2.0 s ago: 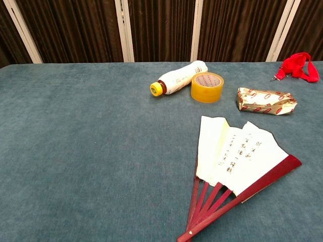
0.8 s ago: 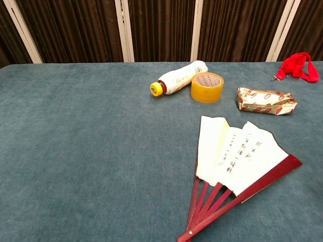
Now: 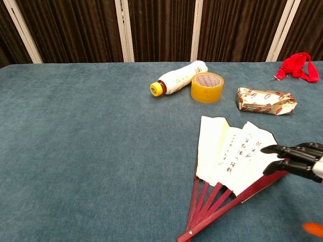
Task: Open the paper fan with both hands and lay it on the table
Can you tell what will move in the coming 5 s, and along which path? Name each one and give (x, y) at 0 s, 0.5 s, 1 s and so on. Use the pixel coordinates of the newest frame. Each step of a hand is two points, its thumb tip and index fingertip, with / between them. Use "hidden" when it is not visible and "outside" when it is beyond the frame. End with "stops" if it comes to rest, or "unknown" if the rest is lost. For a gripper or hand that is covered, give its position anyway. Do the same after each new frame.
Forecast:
paper folding fan with red ribs: (235, 167) (235, 167) (235, 167) (236, 168) (240, 166) (246, 150) (245, 104) (217, 58) (160, 50) (75, 54) (47, 60)
right robot hand: (303, 226)/(264, 173) (277, 219)/(245, 176) (262, 217)/(238, 182) (247, 212)/(233, 187) (241, 201)/(241, 190) (246, 171)/(253, 167) (242, 98)/(253, 90) (208, 35)/(215, 18) (135, 13)/(143, 0) (22, 6)/(28, 0) (0, 8)/(0, 0)

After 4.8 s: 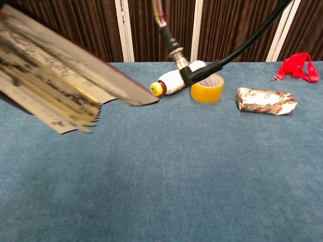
paper folding fan with red ribs: (45, 63) (50, 55) (56, 58) (64, 60) (68, 63) (72, 57) (91, 35) (107, 36) (124, 33) (126, 31) (139, 33)
left robot hand: outside (11, 122)/(0, 71) outside outside outside outside outside outside (1, 29)/(0, 5) (21, 33)/(3, 8) (17, 38)/(3, 16)
right robot hand: (0, 11)/(0, 0) (0, 4)/(0, 0) (10, 1)/(16, 0) (23, 0)/(36, 0) (37, 1)/(49, 0) (66, 7)/(77, 0) (130, 6)/(140, 0) (163, 10)/(174, 0) (185, 18)/(195, 4) (188, 20)/(199, 5) (207, 25)/(215, 8)

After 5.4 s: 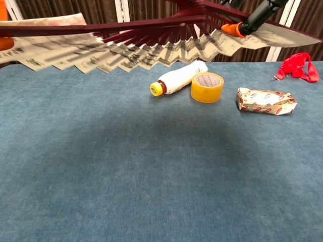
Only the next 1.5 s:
paper folding fan with red ribs: (149, 35) (169, 65) (199, 113) (205, 140)
left robot hand: (13, 43)/(3, 23) (30, 46)/(32, 21) (35, 49)/(21, 6) outside
right robot hand: (222, 28)/(227, 10) (233, 55)/(238, 41) (264, 108)/(259, 83) (313, 125)/(279, 92)

